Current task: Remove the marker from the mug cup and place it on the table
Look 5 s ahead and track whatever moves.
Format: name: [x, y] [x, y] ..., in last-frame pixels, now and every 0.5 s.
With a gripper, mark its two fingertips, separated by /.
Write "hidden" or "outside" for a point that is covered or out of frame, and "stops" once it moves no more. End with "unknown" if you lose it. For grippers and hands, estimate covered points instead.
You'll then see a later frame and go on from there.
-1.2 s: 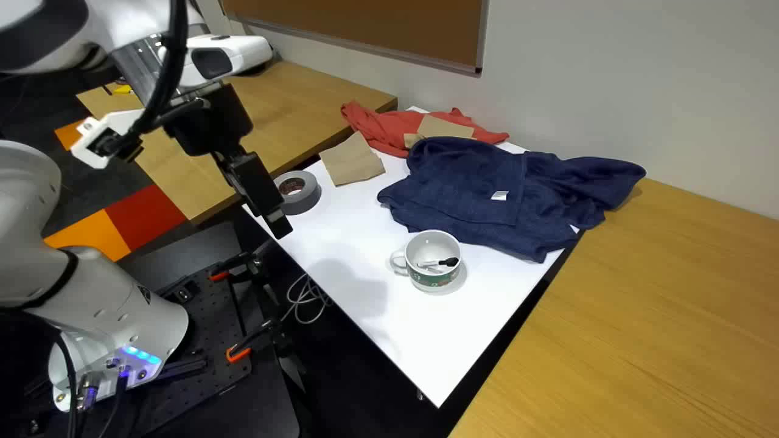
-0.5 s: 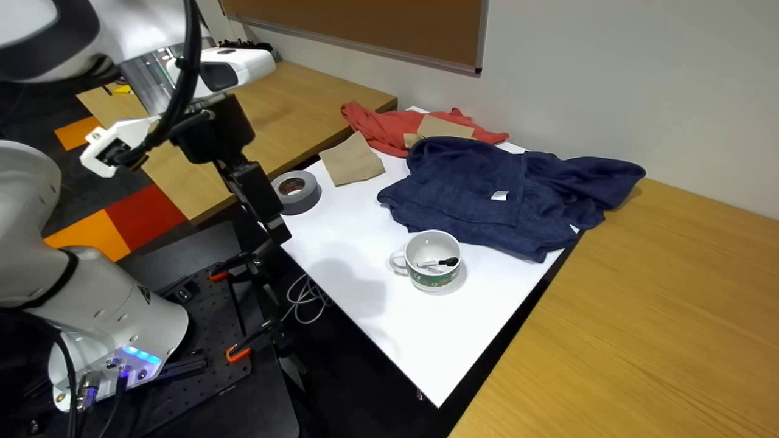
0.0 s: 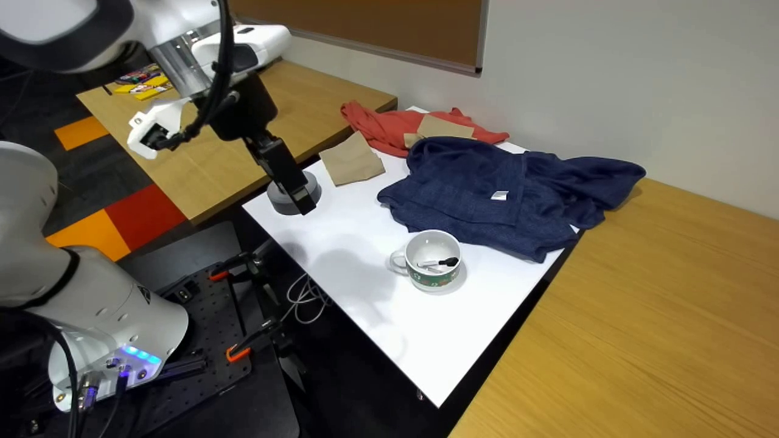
gripper: [309, 208]/[288, 189] [339, 199]/[330, 175] [378, 208]/[378, 178] [401, 220]/[408, 189] [405, 224]/[414, 194] [407, 240]/[417, 208] [419, 248]/[427, 222] [423, 252]/[431, 231] [428, 256]/[435, 238] [435, 264]/[443, 244] [442, 269]/[447, 258]

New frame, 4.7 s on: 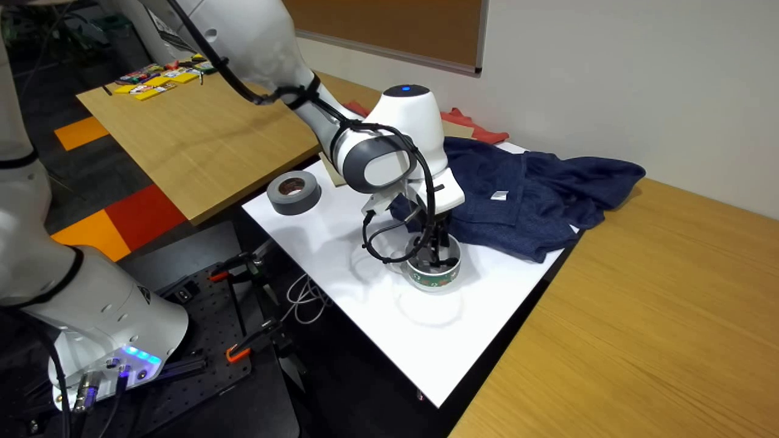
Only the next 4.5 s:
black and white marker: [438, 263] [440, 261] [444, 257] [414, 227] [385, 203] [365, 213] [367, 238] [371, 259] [374, 265] [374, 265]
gripper: [437, 266]/[445, 247] [444, 268]/[447, 263] [449, 262]/[451, 258] [435, 226]/[436, 222] [392, 198]/[391, 195] [373, 212]/[371, 209] [375, 239]/[372, 237] [381, 244]/[371, 233] [390, 233]/[370, 213] unknown

